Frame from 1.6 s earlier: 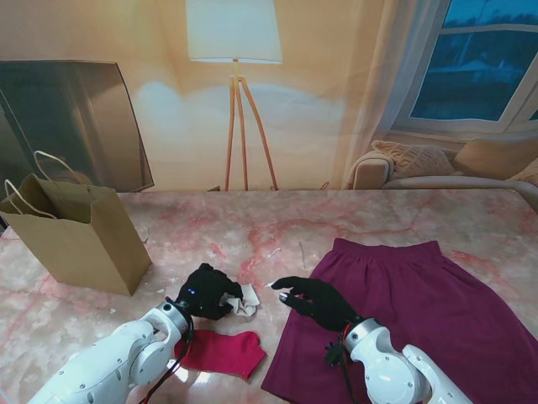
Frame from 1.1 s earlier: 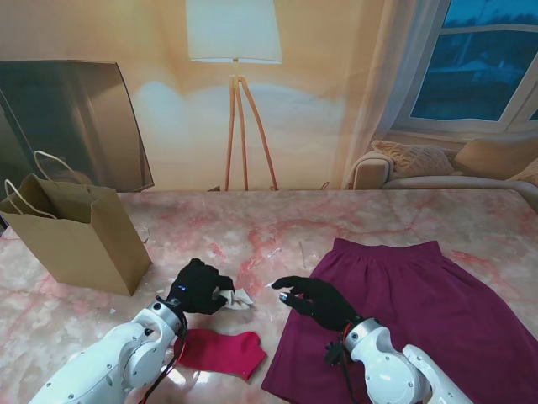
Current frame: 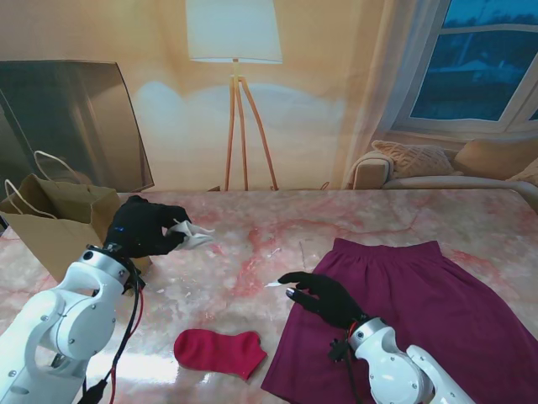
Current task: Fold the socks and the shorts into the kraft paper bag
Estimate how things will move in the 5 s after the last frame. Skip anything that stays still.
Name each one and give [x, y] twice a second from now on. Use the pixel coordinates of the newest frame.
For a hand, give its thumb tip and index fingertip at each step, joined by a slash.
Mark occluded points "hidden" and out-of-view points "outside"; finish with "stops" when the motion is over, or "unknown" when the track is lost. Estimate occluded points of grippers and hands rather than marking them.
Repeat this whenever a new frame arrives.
light grey sock: [189, 235] [143, 205] [104, 189] [80, 190] [74, 193] [70, 198] [72, 204] hidden hidden hidden hidden
left robot hand: [184, 236]/[190, 224] [138, 205]/[144, 193] [99, 188]/[104, 174] [75, 188]/[80, 173] [70, 191]/[76, 175] [68, 196]/[75, 179] [70, 203]/[78, 186] [72, 209]/[79, 189] [84, 202]/[88, 178] [129, 211]/[131, 187] [175, 251]/[174, 227]

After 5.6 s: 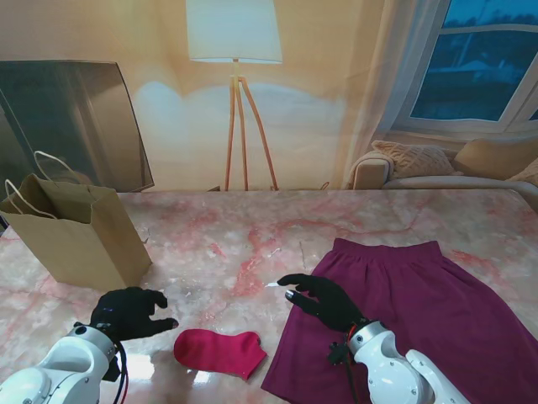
red sock: [219, 353] [219, 353] [219, 352] [214, 348] [191, 335] [197, 336] [212, 338] stops
left robot hand: [177, 324]/[165, 305] [185, 335]/[172, 322] [188, 343]/[178, 332] [180, 338]/[176, 326] [160, 317]/[156, 307] [186, 323]/[181, 314] [209, 338]/[205, 327] [206, 334]/[203, 316] [203, 331]/[202, 306] [209, 334]/[207, 318] [211, 335]/[208, 323]

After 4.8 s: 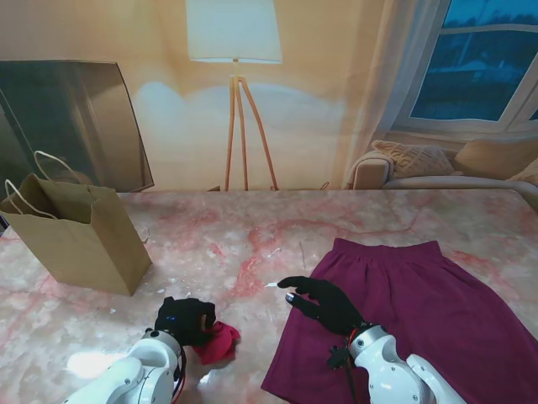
red sock: [214, 341] [211, 339] [203, 327] [184, 279] [143, 219] [110, 201] [82, 196] [65, 197] [67, 207] [70, 210] hidden
left robot hand: [213, 336]/[210, 325] [209, 333]/[206, 321] [201, 322]/[198, 310] [180, 276]/[175, 264] [138, 216]/[132, 204] [106, 196]/[100, 184] [78, 189]/[73, 177] [64, 189]/[59, 177] [69, 199]/[65, 188] [77, 203]/[72, 189] [83, 197]/[77, 181]

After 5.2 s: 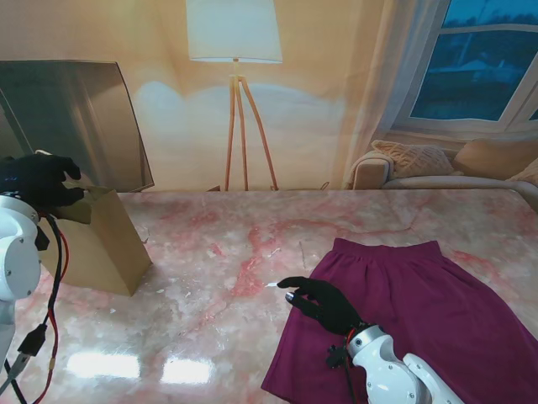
purple shorts: [402, 332] [402, 332] [402, 332] [402, 332] [402, 332] [400, 332] [377, 327] [336, 324] [309, 323] [302, 324] [296, 324]
left robot hand: [84, 193]/[78, 177] [113, 179]/[105, 160] [170, 212]/[163, 190] [218, 268]/[217, 248] [224, 290]/[225, 271] [220, 293]/[220, 275] [213, 292]/[213, 276] [211, 288]/[213, 279] [215, 288]/[215, 283] [221, 296]/[213, 288] [217, 299]/[206, 291]
right robot hand: [287, 295]/[277, 284] [289, 294]/[280, 283] [301, 291]/[294, 280] [308, 292]/[302, 283] [315, 278]/[317, 270] [312, 274]/[318, 267] [285, 282]/[286, 274] [246, 306]/[241, 297] [225, 328]/[215, 318] [224, 337]/[211, 327] [258, 316]/[251, 307]

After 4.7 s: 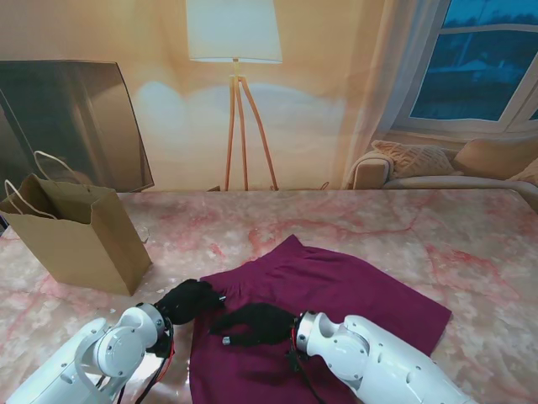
purple shorts: [300, 324] [293, 324] [288, 325] [278, 325] [269, 325] [262, 325] [259, 325] stops
left robot hand: [224, 299]/[213, 290] [213, 299]/[203, 291] [208, 303]/[197, 295] [202, 315]/[187, 307] [197, 329]/[182, 321] [193, 343]/[180, 335] [209, 297]/[207, 290] [215, 270]/[226, 251] [220, 265]/[227, 244] [223, 265]/[224, 250] [220, 267]/[218, 256]
right robot hand: [224, 340]/[209, 331] [277, 302]/[275, 294] [297, 306]/[300, 299] [280, 281]/[285, 273] [261, 271]/[264, 263] [240, 272]/[239, 264] [258, 265]/[256, 254] [295, 261]/[297, 252] [312, 258]/[314, 248] [317, 253]/[320, 238] [321, 254]/[332, 228]

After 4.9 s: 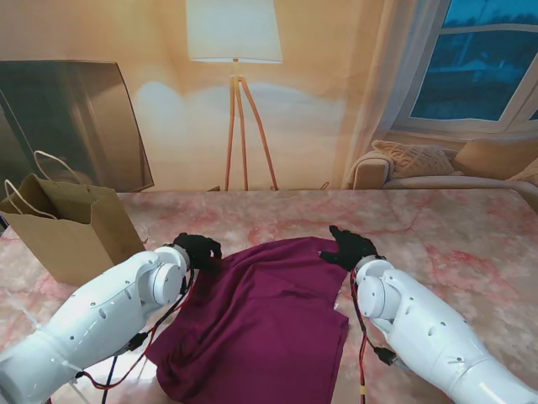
purple shorts: [257, 325] [257, 325] [256, 325] [256, 323] [261, 313] [269, 296] [274, 280] [273, 287] [272, 299] [272, 309] [269, 316]
left robot hand: [220, 267]/[219, 256] [219, 266]/[217, 255] [217, 267]/[216, 254] [216, 260]/[217, 246] [218, 246]/[216, 235] [218, 227]/[214, 217] [219, 206]/[214, 194] [209, 212]/[208, 199] [204, 225]/[204, 215] [194, 235]/[196, 225] [186, 255]/[189, 246]
right robot hand: [319, 253]/[330, 227] [330, 256]/[340, 229] [330, 258]/[331, 241] [326, 261]/[323, 250] [334, 242]/[331, 232] [345, 213]/[343, 204] [346, 201]/[345, 192] [349, 234]/[345, 226] [348, 264]/[342, 256] [343, 295]/[336, 288] [328, 329]/[321, 323]

